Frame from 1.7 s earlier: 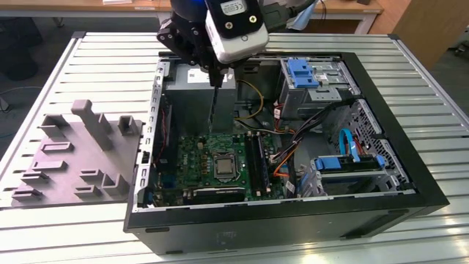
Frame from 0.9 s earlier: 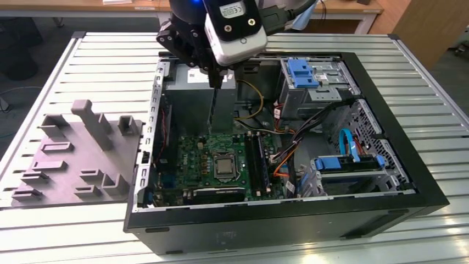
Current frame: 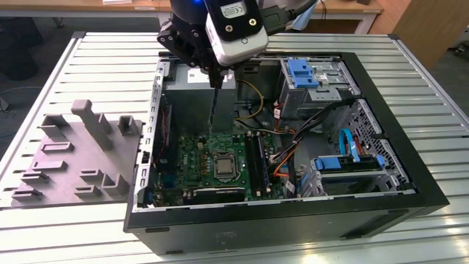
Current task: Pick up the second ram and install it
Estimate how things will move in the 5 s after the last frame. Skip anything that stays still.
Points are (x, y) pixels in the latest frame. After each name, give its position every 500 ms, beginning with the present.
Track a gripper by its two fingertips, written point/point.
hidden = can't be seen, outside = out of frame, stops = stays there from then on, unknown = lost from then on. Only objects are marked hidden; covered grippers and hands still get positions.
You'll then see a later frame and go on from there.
RAM stick: (214, 99) (215, 99) (215, 99) (218, 99) (218, 99) (219, 99) (220, 99) (222, 99) stops
gripper: (219, 87)/(217, 87) (219, 87)/(218, 87) (220, 87)/(218, 87) (222, 87)/(220, 87) (222, 87)/(220, 87) (223, 87)/(222, 87) (224, 87)/(222, 87) (225, 87)/(224, 86) stops

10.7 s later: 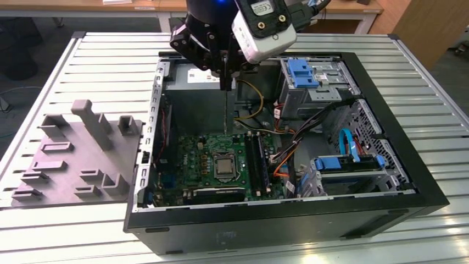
RAM stick: (226, 100) (226, 101) (227, 101) (227, 101) (228, 101) (230, 101) (231, 101) (233, 101) (236, 101) (238, 102) (240, 102)
gripper: (228, 89)/(226, 89) (228, 90)/(226, 90) (229, 90)/(227, 90) (229, 91)/(228, 91) (230, 91)/(228, 91) (232, 91)/(230, 91) (233, 91)/(232, 91) (234, 91)/(233, 91) (236, 91)/(235, 91) (239, 91)/(237, 91) (242, 91)/(241, 91)

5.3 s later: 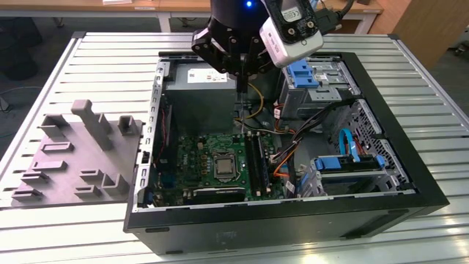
RAM stick: (242, 102) (242, 102) (243, 102) (244, 103) (245, 104) (247, 105) (248, 106) (249, 106) stops
gripper: (243, 91)/(242, 91) (243, 91)/(242, 91) (244, 92)/(242, 92) (244, 92)/(242, 92) (245, 93)/(244, 94) (247, 95)/(246, 95) (247, 95)/(246, 95) (249, 96)/(247, 96) stops

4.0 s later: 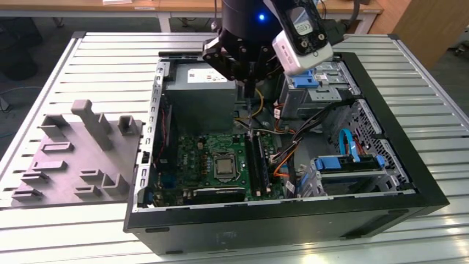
RAM stick: (250, 106) (250, 107) (251, 108) (251, 109) (251, 109) (252, 110) (253, 111) (254, 113) stops
gripper: (250, 96)/(249, 96) (251, 97)/(249, 97) (251, 98)/(250, 98) (251, 98)/(250, 98) (251, 99)/(250, 99) (252, 100)/(250, 100) (253, 101)/(251, 101) (253, 102)/(252, 102) stops

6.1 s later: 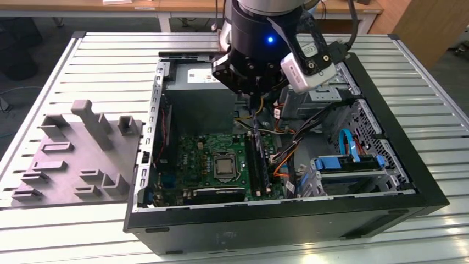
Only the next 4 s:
RAM stick: (256, 118) (257, 119) (258, 120) (259, 121) (259, 123) (259, 124) stops
gripper: (255, 107)/(254, 107) (256, 108)/(255, 108) (257, 109)/(256, 109) (258, 110)/(257, 110) (259, 111)/(257, 111) (259, 112)/(257, 112) (259, 114)/(258, 114) stops

